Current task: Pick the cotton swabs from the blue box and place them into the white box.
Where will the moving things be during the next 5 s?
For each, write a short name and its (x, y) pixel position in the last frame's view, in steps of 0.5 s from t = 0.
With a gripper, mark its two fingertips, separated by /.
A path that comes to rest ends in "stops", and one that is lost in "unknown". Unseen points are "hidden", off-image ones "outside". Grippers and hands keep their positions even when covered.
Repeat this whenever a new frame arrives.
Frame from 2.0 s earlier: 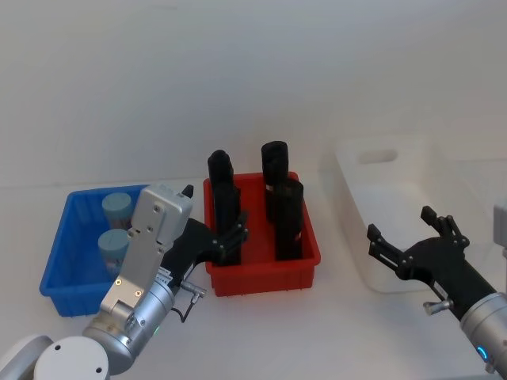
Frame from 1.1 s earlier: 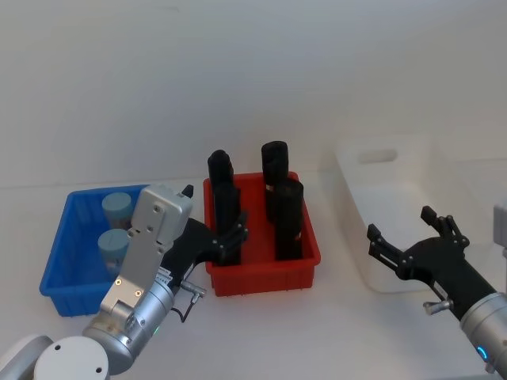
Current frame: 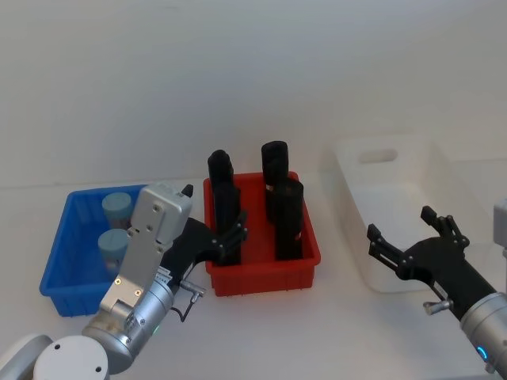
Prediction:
cotton swab jar with blue lid: (116, 254) (116, 254) (116, 254) (116, 254) (116, 254) (116, 254) (116, 254) (116, 254) (116, 254) (126, 237) (135, 220)
robot's left gripper: (189, 192)/(241, 216) (171, 188)/(221, 209) (144, 195)/(192, 211) (121, 208)/(167, 220) (102, 217)/(147, 228) (92, 224)/(136, 233) (89, 229)/(132, 236) (93, 231)/(135, 237) (98, 237)/(134, 242) (103, 232)/(130, 237) (114, 203)/(142, 211)

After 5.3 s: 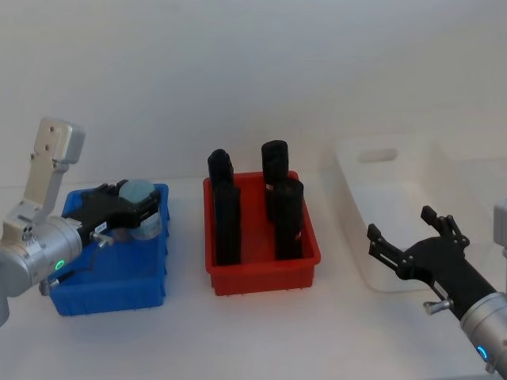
cotton swab jar with blue lid: (141, 210) (176, 204) (211, 198) (217, 199) (222, 200) stops
robot's left gripper: (128, 186)/(157, 196) (165, 172)/(191, 185) (202, 171)/(226, 188) (215, 171)/(238, 190) (218, 172)/(241, 190) (220, 172)/(242, 191) (220, 172)/(243, 191) (220, 172)/(243, 191) (220, 172)/(242, 191) (219, 172)/(242, 190) (213, 168)/(248, 196)
robot's right gripper: (371, 230)/(422, 211) (371, 230)/(422, 211) (371, 230)/(422, 211) (341, 239)/(390, 215) (286, 258)/(330, 225) (239, 266)/(279, 226) (221, 252)/(262, 211) (213, 244)/(255, 204) (211, 234)/(250, 198) (210, 223)/(237, 200) (208, 222)/(235, 199)

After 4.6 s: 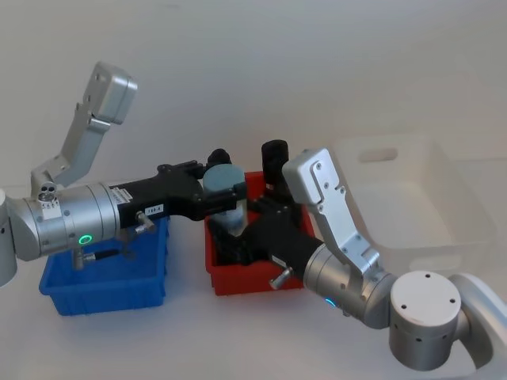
cotton swab jar with blue lid: (227, 200) (226, 199) (259, 192) (327, 179) (395, 175) (402, 201) (408, 226) (415, 252) stops
robot's left gripper: (219, 172)/(243, 191) (213, 168)/(248, 196) (213, 168)/(248, 196) (213, 168)/(248, 196) (213, 168)/(248, 196) (213, 168)/(248, 196) (213, 168)/(248, 196) (213, 168)/(248, 196) (211, 174)/(248, 202) (206, 180)/(248, 209) (200, 185)/(246, 213)
robot's right gripper: (209, 224)/(235, 201) (210, 221)/(237, 199) (242, 212)/(271, 193) (309, 195)/(340, 181) (376, 188)/(407, 179) (399, 195)/(430, 189) (396, 197)/(443, 188) (401, 188)/(450, 180) (397, 196)/(446, 186) (385, 211)/(435, 197) (372, 227)/(424, 209)

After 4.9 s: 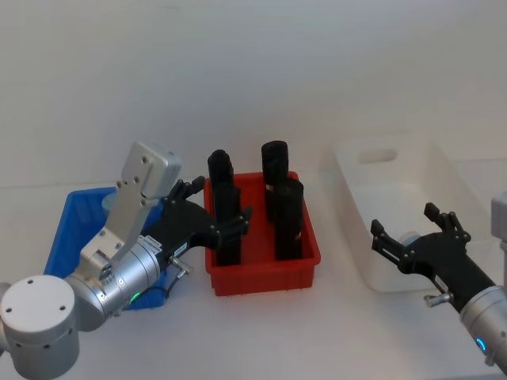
black garbage bag roll: (288, 221) (288, 221) (288, 221) (288, 221) (288, 221) (288, 221) (288, 221) (288, 221) (288, 221) (286, 218) (295, 193)
robot's left gripper: (201, 184)/(246, 212) (194, 190)/(243, 215) (190, 192)/(242, 217) stops
robot's right gripper: (374, 225)/(426, 208) (371, 230)/(422, 211) (371, 229)/(422, 211) (371, 230)/(422, 211) (362, 227)/(411, 208) (333, 224)/(378, 202) (301, 223)/(341, 199) (279, 220)/(316, 196) (273, 213)/(301, 194) (274, 204)/(291, 192) (285, 176)/(303, 166)

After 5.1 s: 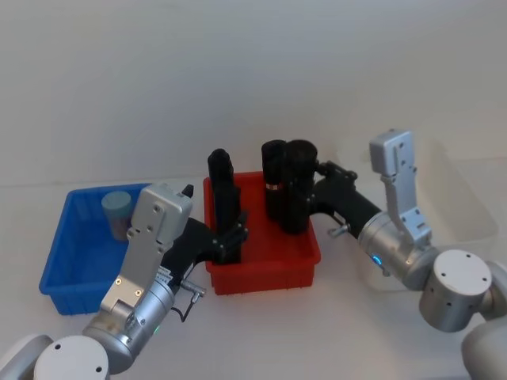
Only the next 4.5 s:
black garbage bag roll: (297, 187) (337, 154) (370, 156) (403, 157) (392, 178) (382, 204) (379, 208) stops
robot's right gripper: (288, 171)/(306, 161) (329, 137)/(350, 128) (392, 116)/(416, 109) (405, 133)/(428, 127) (384, 160)/(405, 154) (365, 176)/(396, 166) (360, 177)/(403, 164) (363, 175)/(407, 161) stops

